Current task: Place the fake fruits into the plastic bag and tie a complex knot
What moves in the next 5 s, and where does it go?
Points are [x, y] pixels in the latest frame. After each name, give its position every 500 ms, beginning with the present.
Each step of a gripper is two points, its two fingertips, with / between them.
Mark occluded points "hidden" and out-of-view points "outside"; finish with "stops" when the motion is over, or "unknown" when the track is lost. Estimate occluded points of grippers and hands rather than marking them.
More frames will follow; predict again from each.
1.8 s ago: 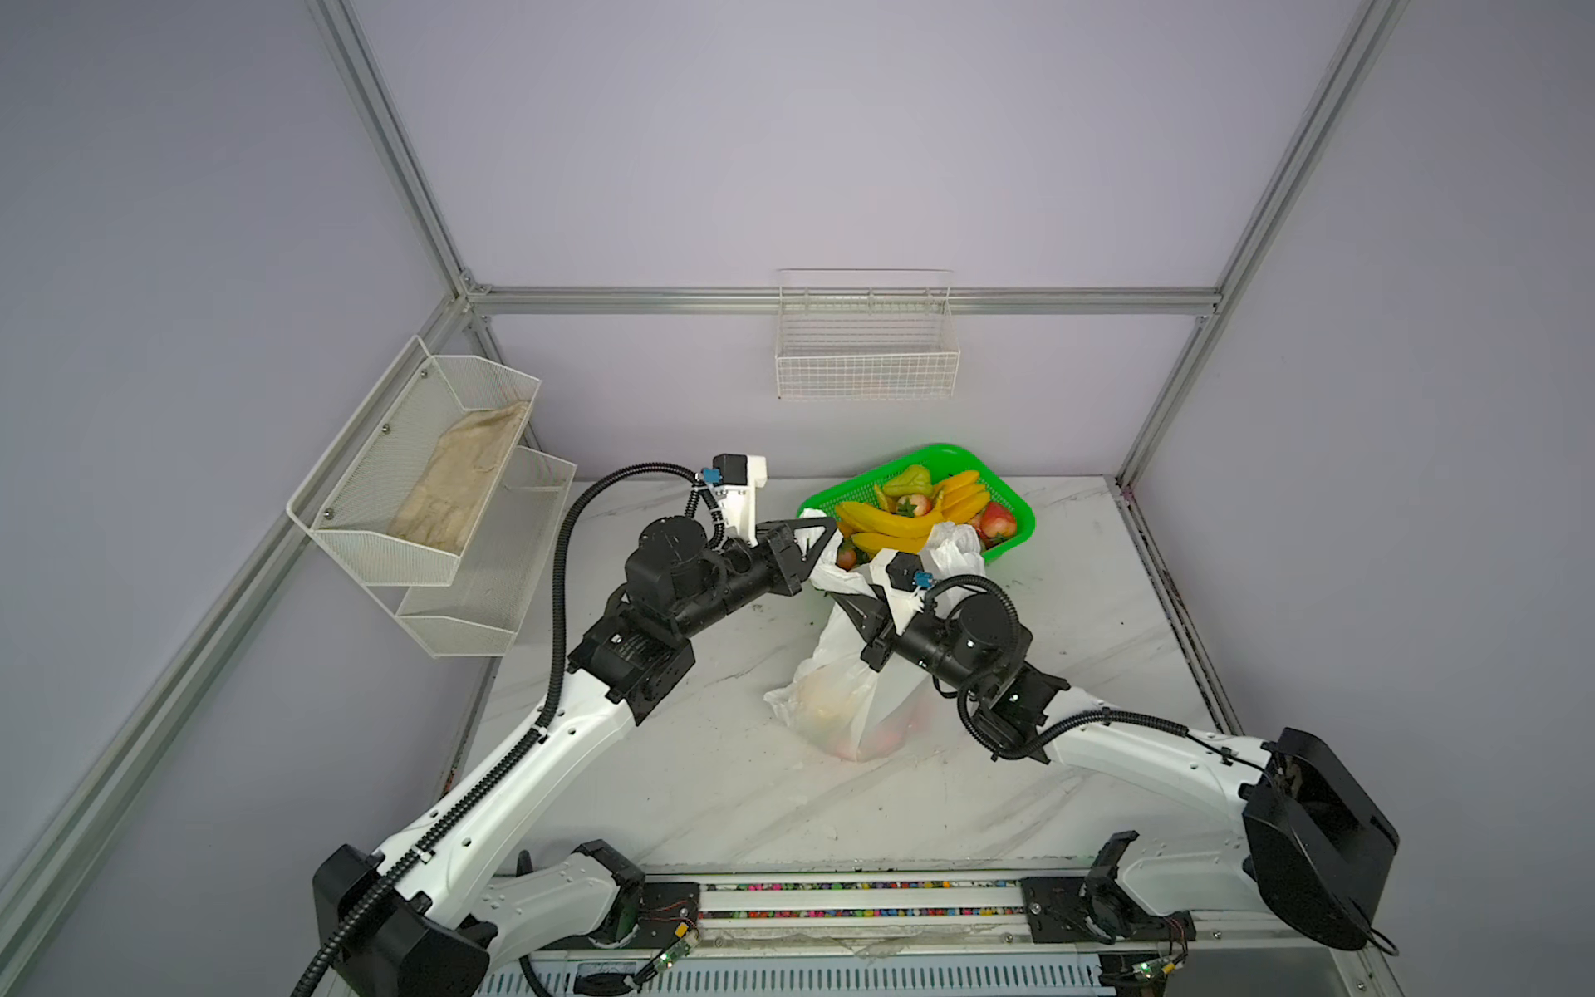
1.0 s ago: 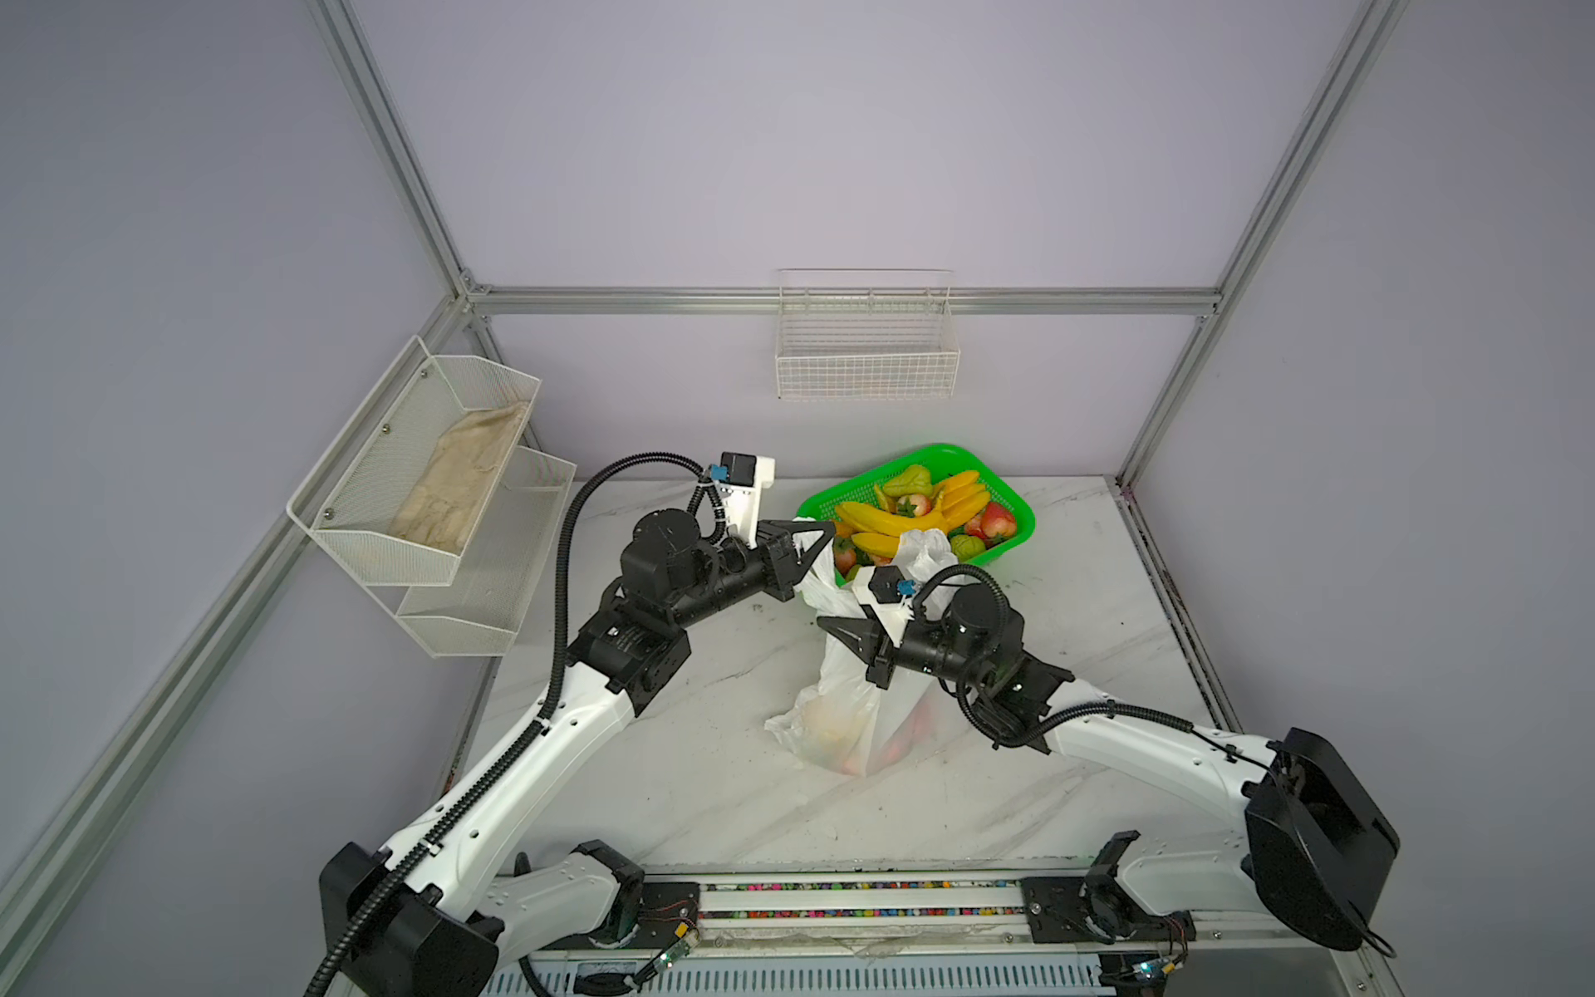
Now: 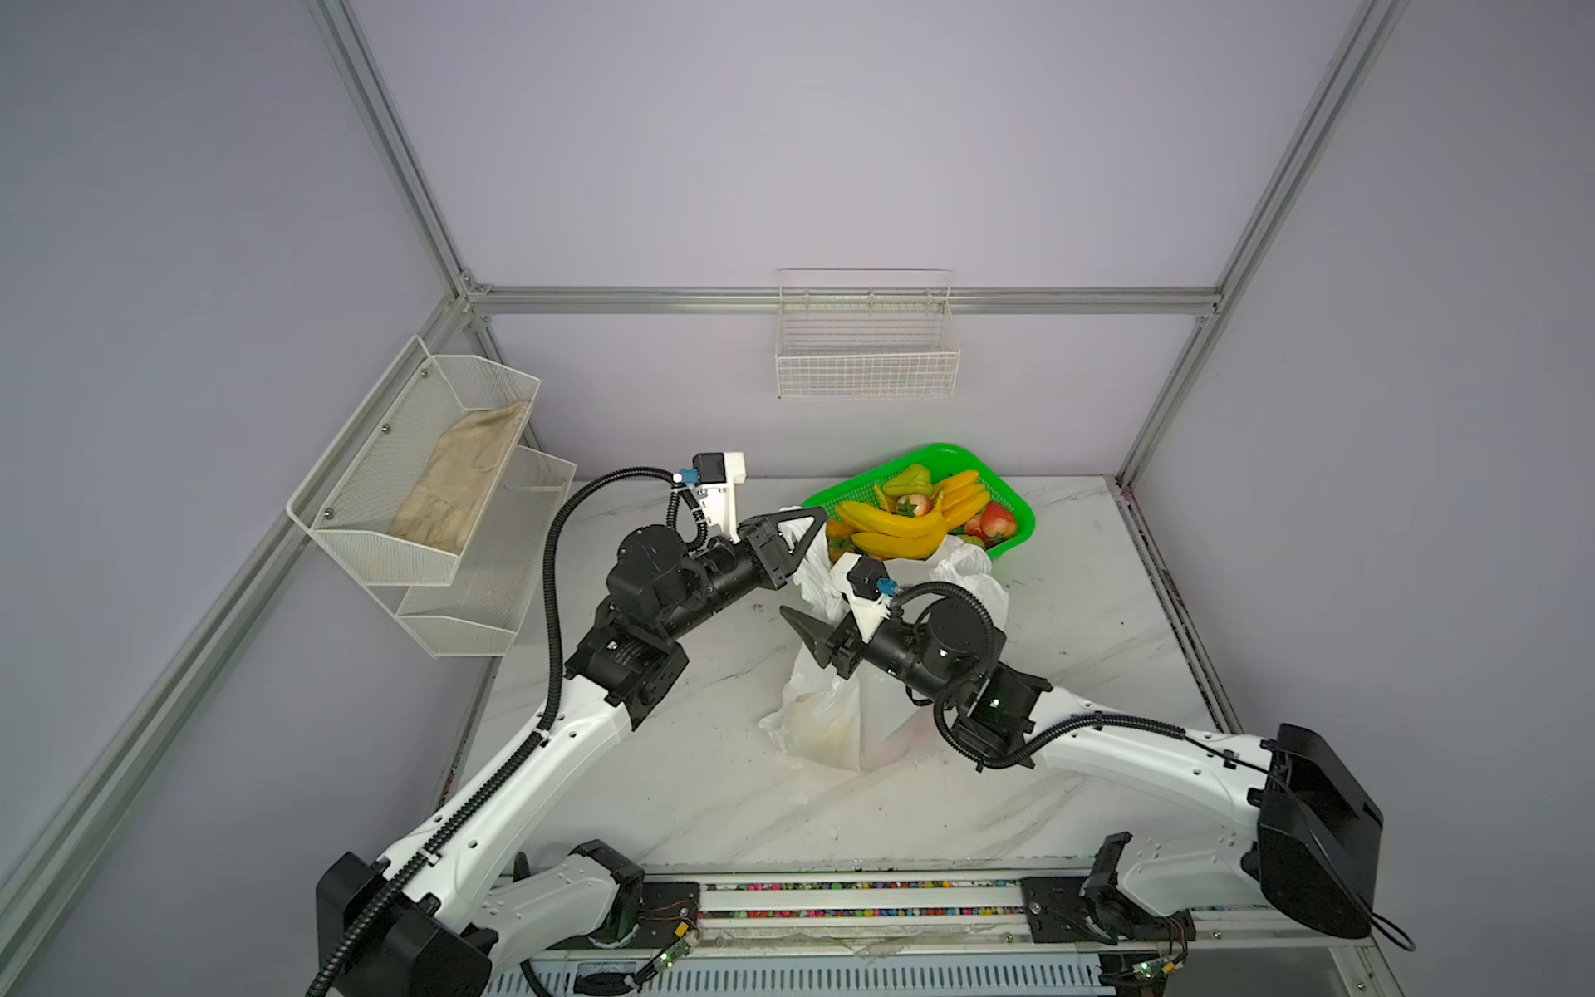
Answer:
robot's left gripper: [822, 513]/[823, 513] [816, 514]/[817, 513] [814, 511]/[814, 511] [812, 516]/[812, 516] [801, 522]/[805, 522] [794, 515]/[798, 515] [791, 511]/[792, 511] [787, 512]/[788, 512] [784, 516]/[784, 516] stops
robot's right gripper: [782, 609]/[811, 570] [794, 640]/[798, 628] [776, 611]/[809, 576] [798, 589]/[814, 584] [799, 611]/[802, 609] [797, 620]/[797, 620] [787, 633]/[810, 616] [764, 624]/[807, 576] [769, 612]/[811, 548] [878, 601]/[928, 539] [886, 636]/[927, 585]

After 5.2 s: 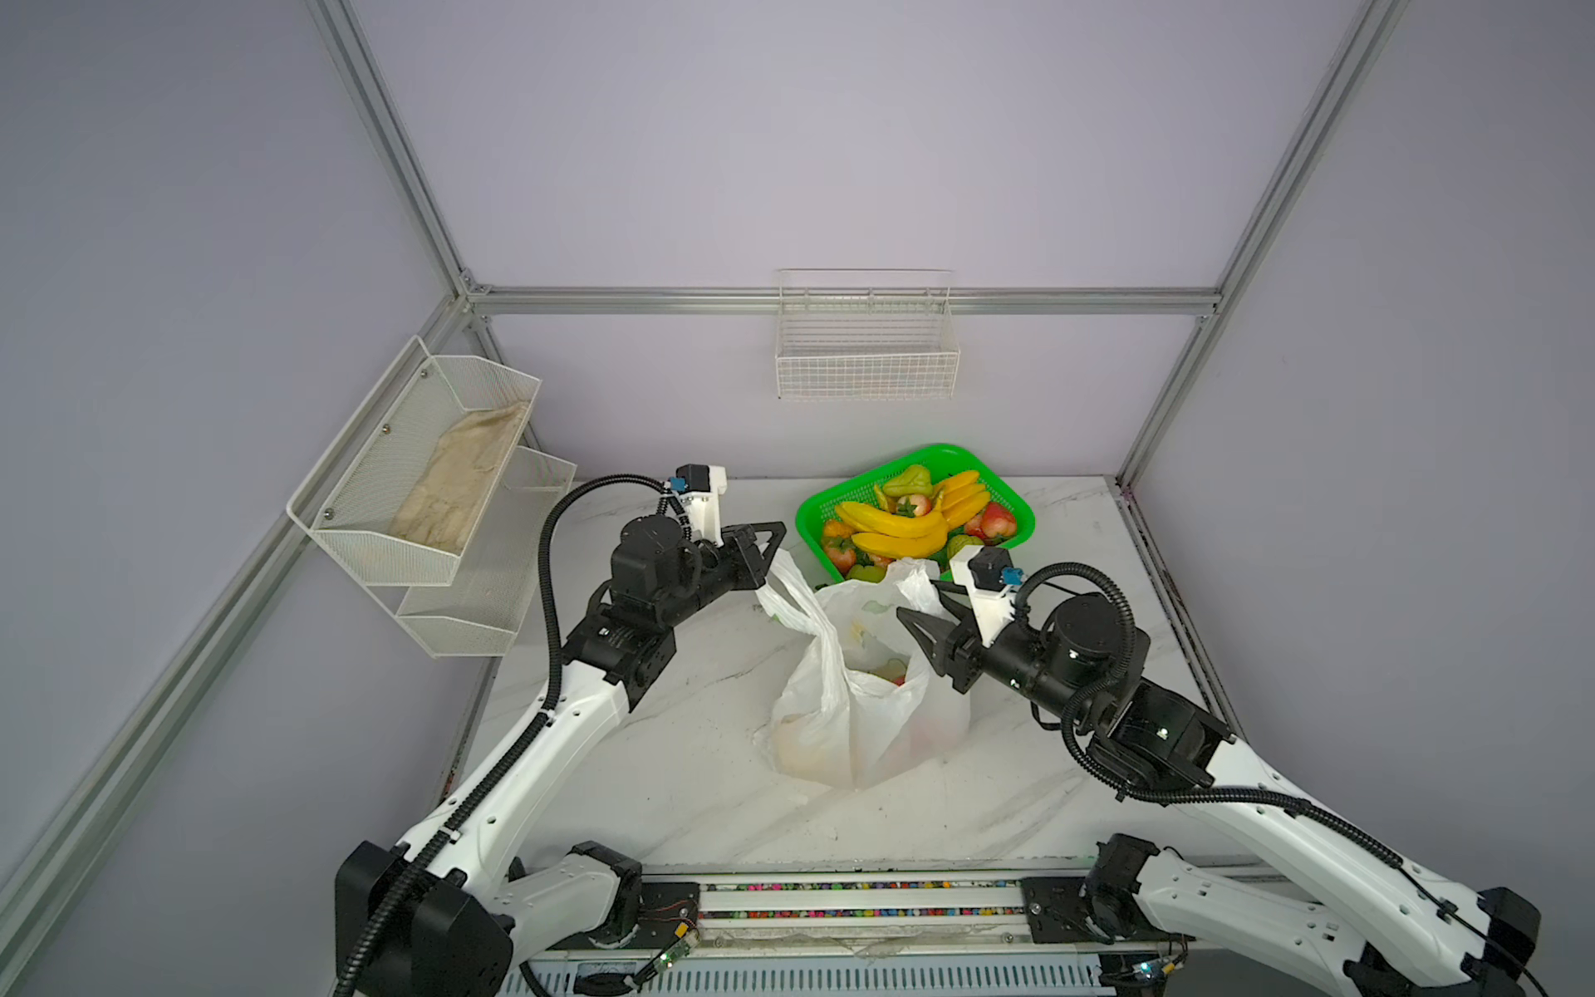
robot's left gripper: [782, 527]/[784, 527] [726, 515]/[761, 517] [822, 496]/[858, 524] [915, 504]/[945, 536] [925, 517]/[947, 545] [930, 532]/[947, 552] [937, 537]/[939, 539] [917, 523]/[917, 523] stops
robot's right gripper: [896, 611]/[920, 584] [900, 573]/[906, 567] [899, 571]/[903, 567] [897, 575]/[900, 571] [894, 573]/[896, 570] [892, 574]/[894, 571] [893, 573]/[897, 568] [920, 606]/[958, 563] [889, 588]/[935, 538] [889, 569]/[933, 521] [886, 601]/[888, 594]

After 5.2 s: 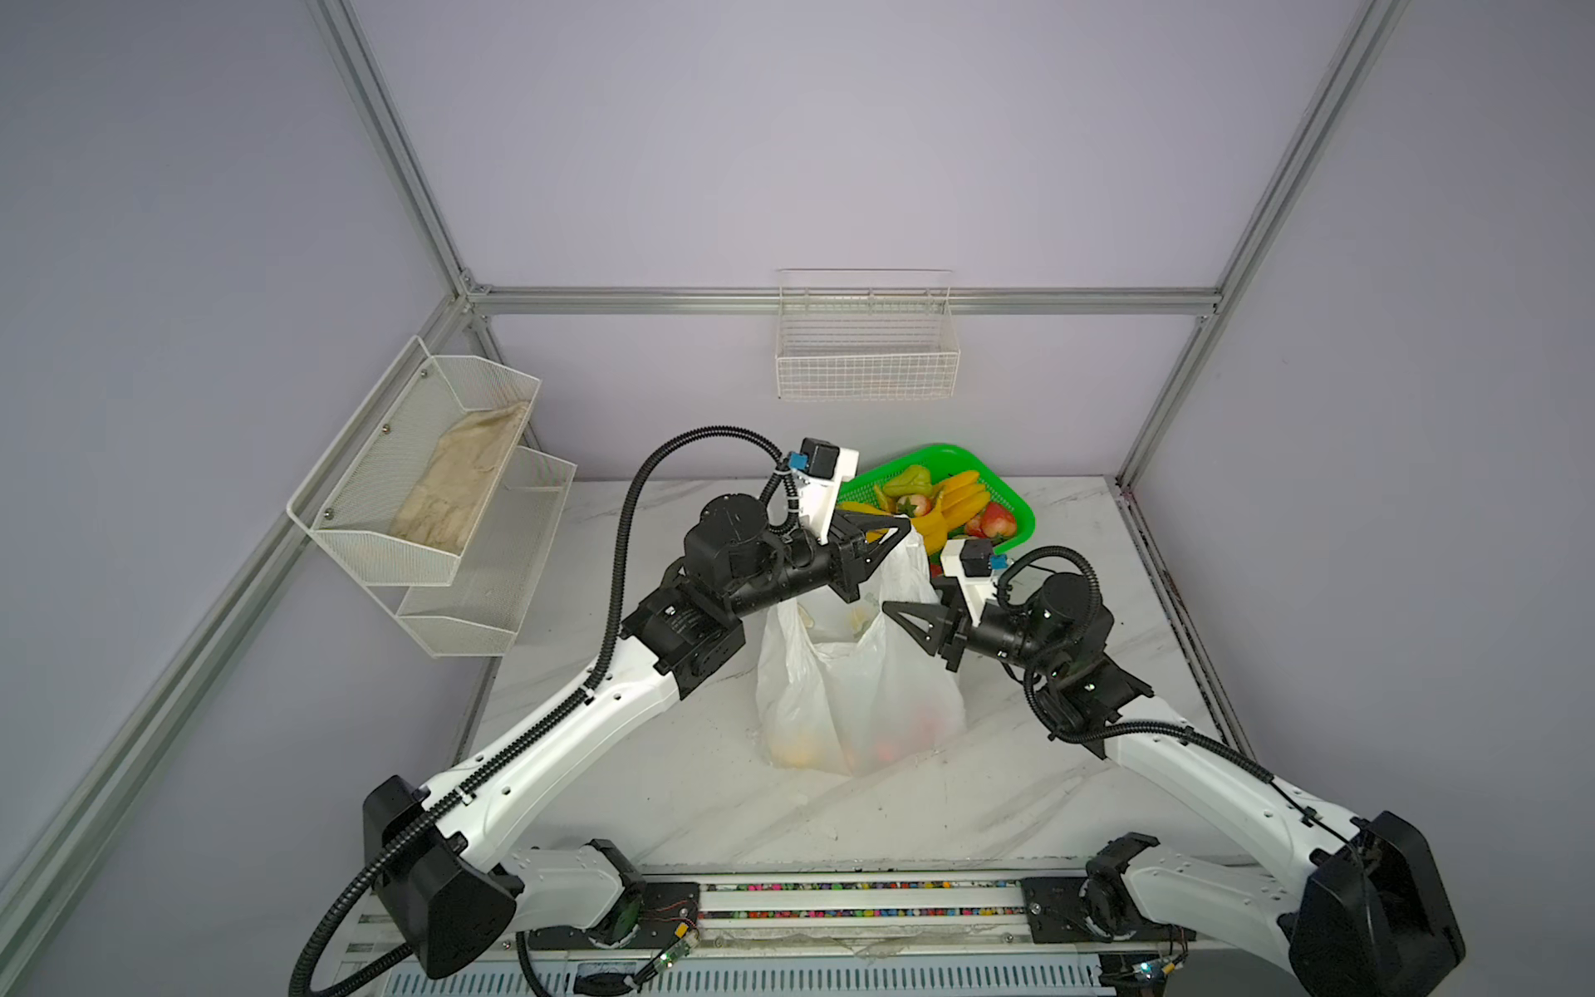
robot's left gripper: [908, 523]/[908, 524] [910, 519]/[911, 520] [910, 515]/[910, 515] [889, 510]/[912, 526] [880, 524]/[904, 583] [914, 548]/[920, 577] [915, 551]/[915, 552] [917, 537]/[917, 537] [915, 540]/[916, 540] stops
robot's right gripper: [884, 607]/[893, 586] [889, 589]/[924, 546] [862, 602]/[870, 578] [869, 594]/[869, 593] [876, 607]/[876, 606] [872, 614]/[872, 613] [887, 606]/[900, 575] [862, 602]/[903, 568] [862, 563]/[914, 550] [886, 563]/[915, 559] [872, 566]/[903, 557]

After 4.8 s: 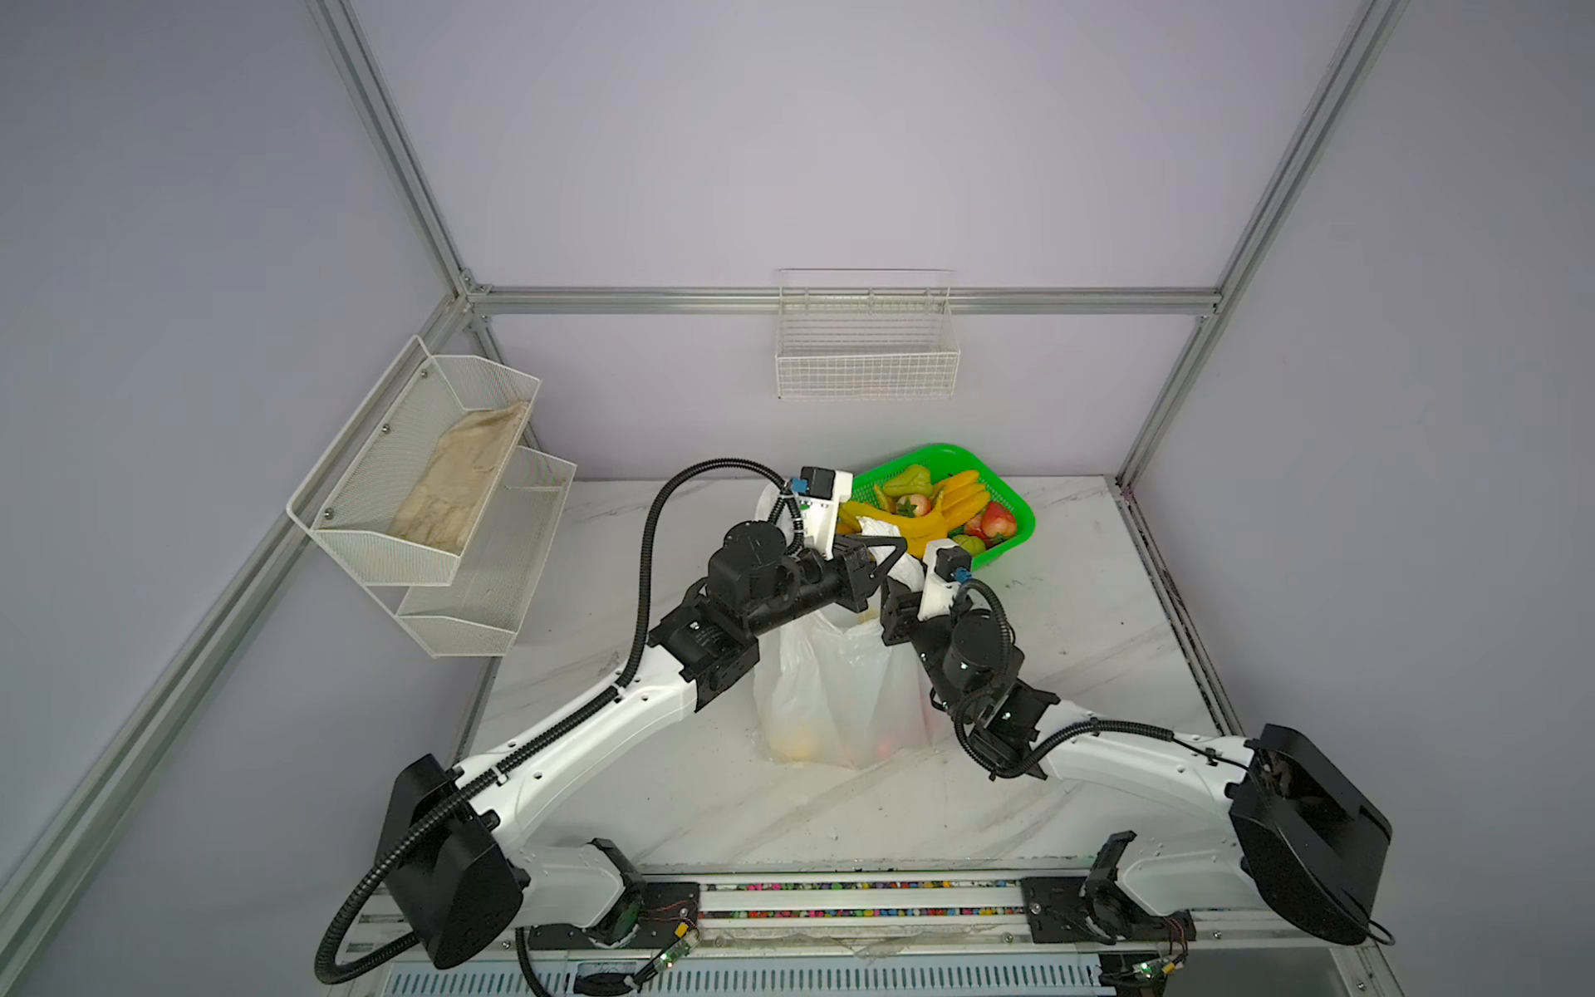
robot's left gripper: [904, 542]/[904, 542] [906, 536]/[906, 536] [896, 546]/[896, 546] [885, 547]/[886, 547] [886, 542]/[886, 542] [871, 527]/[872, 527] [874, 531]/[875, 531] [874, 531]/[874, 532] [840, 524]/[865, 538] [724, 536]/[781, 551] [750, 532]/[784, 548]
robot's right gripper: [882, 563]/[908, 557] [861, 549]/[903, 536] [873, 570]/[894, 563] [868, 587]/[888, 576] [867, 588]/[877, 582] [852, 610]/[891, 560] [873, 586]/[885, 535] [857, 589]/[856, 580] [866, 581]/[866, 580] [873, 570]/[873, 570] [875, 567]/[875, 566]

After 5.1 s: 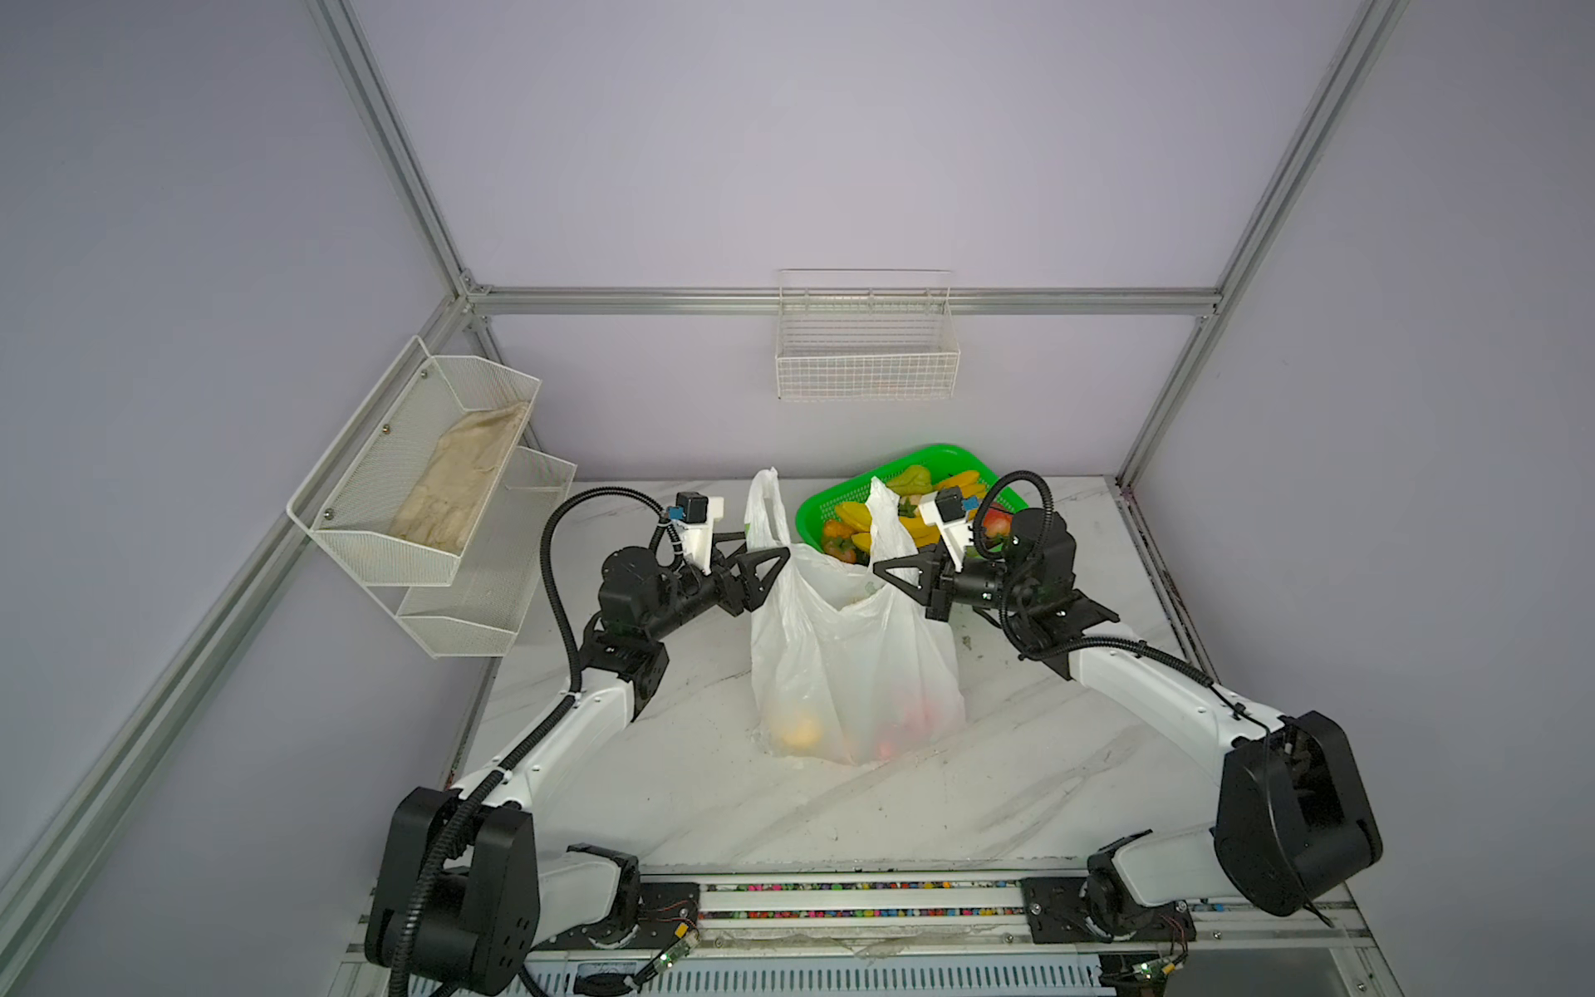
robot's left gripper: [757, 536]/[787, 551] [786, 551]/[790, 554] [795, 556]/[795, 557] [841, 610]/[841, 611] [845, 600]/[845, 600] [846, 602]/[846, 603] [847, 599]/[847, 600] stops
robot's right gripper: [875, 567]/[875, 567] [876, 567]/[876, 567] [878, 556]/[878, 556] [878, 560]/[878, 559] [875, 573]/[875, 572] [869, 573]/[870, 571] [868, 590]/[871, 571] [867, 599]/[870, 556] [866, 600]/[870, 553] [868, 611]/[870, 563] [870, 613]/[872, 563]

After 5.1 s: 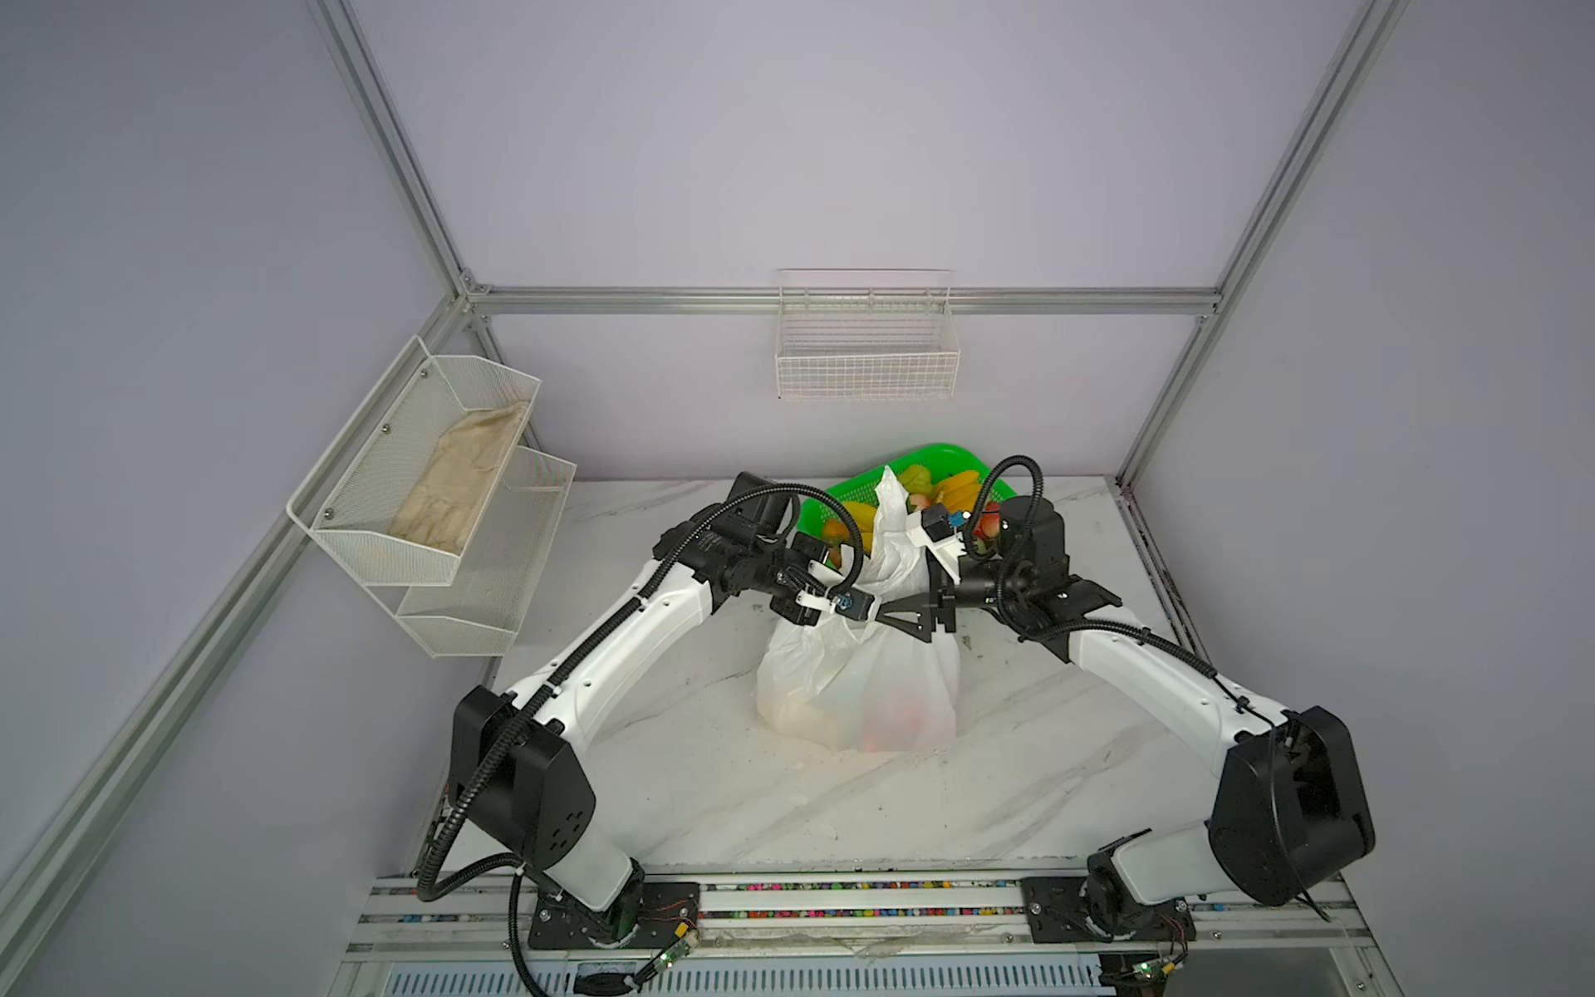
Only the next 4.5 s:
robot's left gripper: [859, 592]/[859, 593] [864, 589]/[863, 590] [860, 586]/[860, 587] [857, 581]/[857, 582] [862, 526]/[862, 570] [887, 531]/[890, 565] [894, 572]/[894, 573] stops
robot's right gripper: [870, 614]/[872, 563] [868, 609]/[873, 561] [870, 607]/[871, 571] [869, 583]/[870, 577] [872, 578]/[872, 578] [872, 580]/[872, 579] [869, 589]/[871, 581] [871, 603]/[874, 579] stops

